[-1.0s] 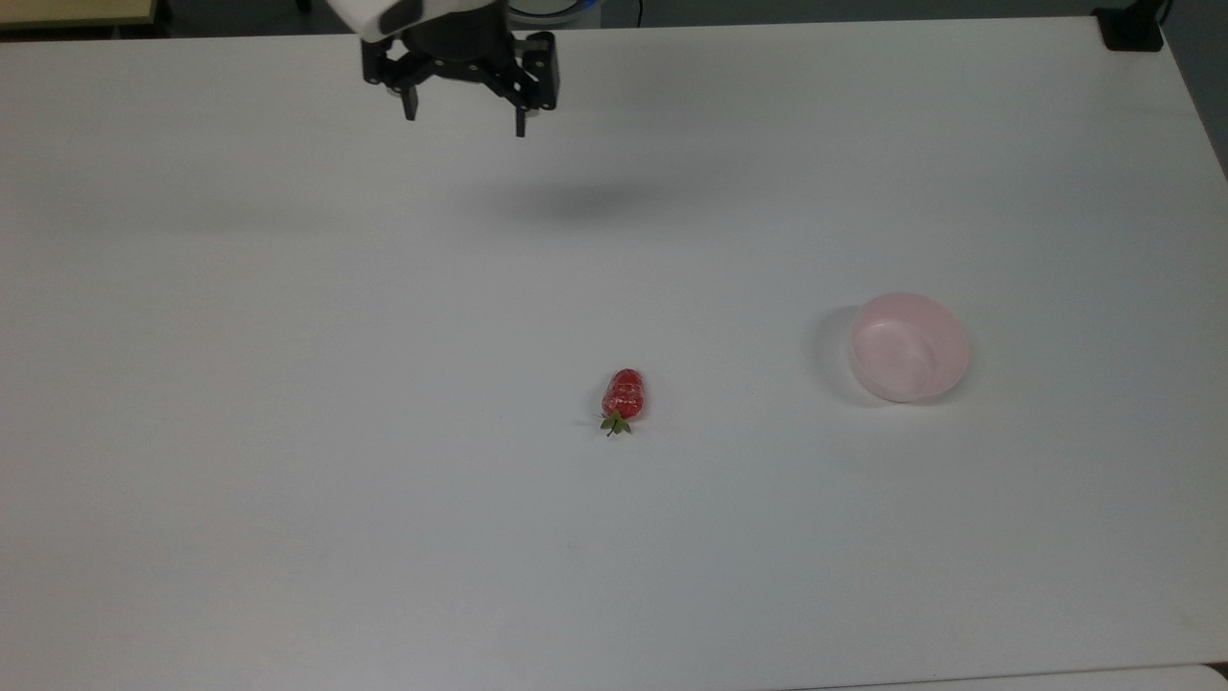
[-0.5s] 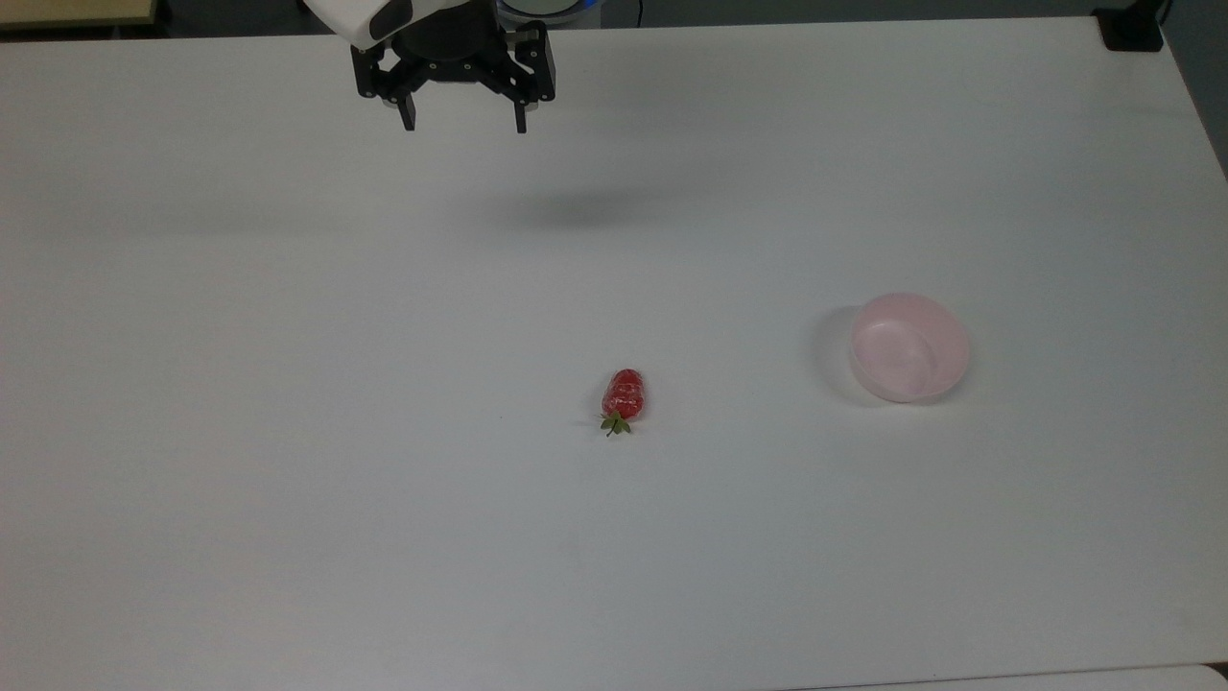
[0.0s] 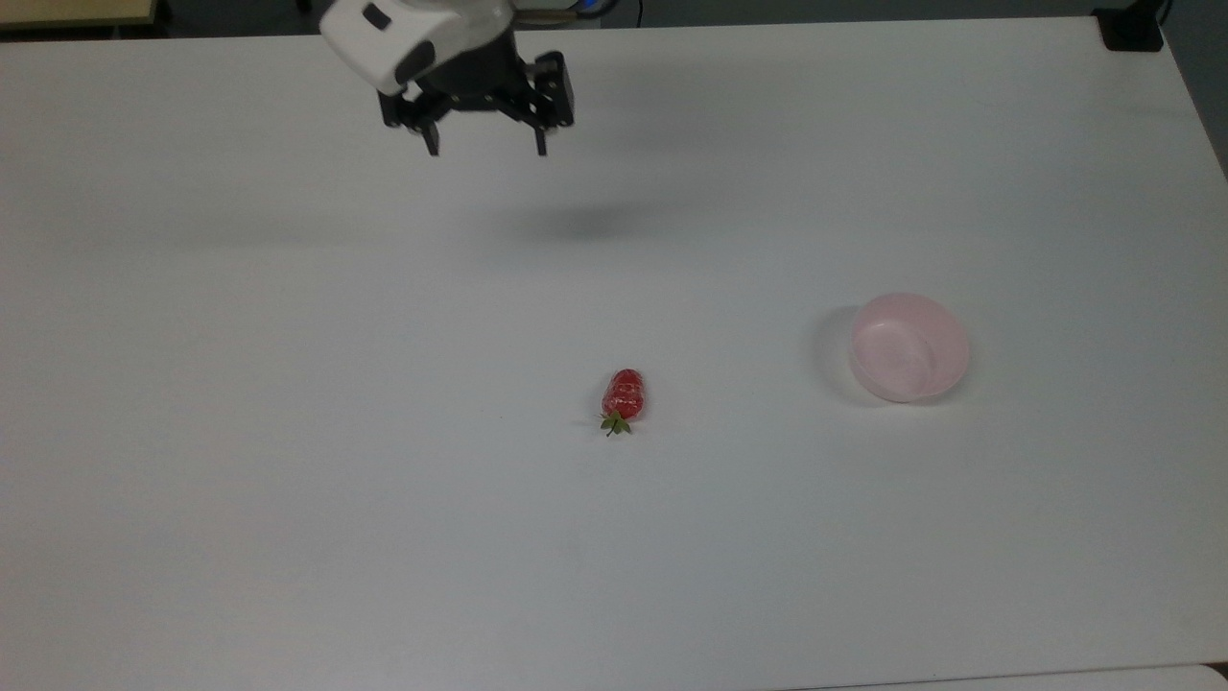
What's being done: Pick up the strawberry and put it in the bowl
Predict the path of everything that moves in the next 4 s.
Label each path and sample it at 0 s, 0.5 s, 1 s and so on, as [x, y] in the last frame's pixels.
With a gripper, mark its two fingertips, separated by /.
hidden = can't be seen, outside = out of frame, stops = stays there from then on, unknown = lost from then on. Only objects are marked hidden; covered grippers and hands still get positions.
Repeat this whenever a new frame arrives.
red strawberry: [622, 401] [622, 401] [622, 401] [623, 403] [642, 400] [779, 346] [860, 323] [885, 350] [881, 357]
gripper: [438, 147]/[536, 147] [565, 331]/[653, 338] [601, 394]/[675, 402] [607, 408]/[642, 411] [614, 406]/[651, 409] [774, 345]/[812, 343] [855, 321]/[892, 319] [852, 310]/[942, 309] [644, 161]/[746, 168]

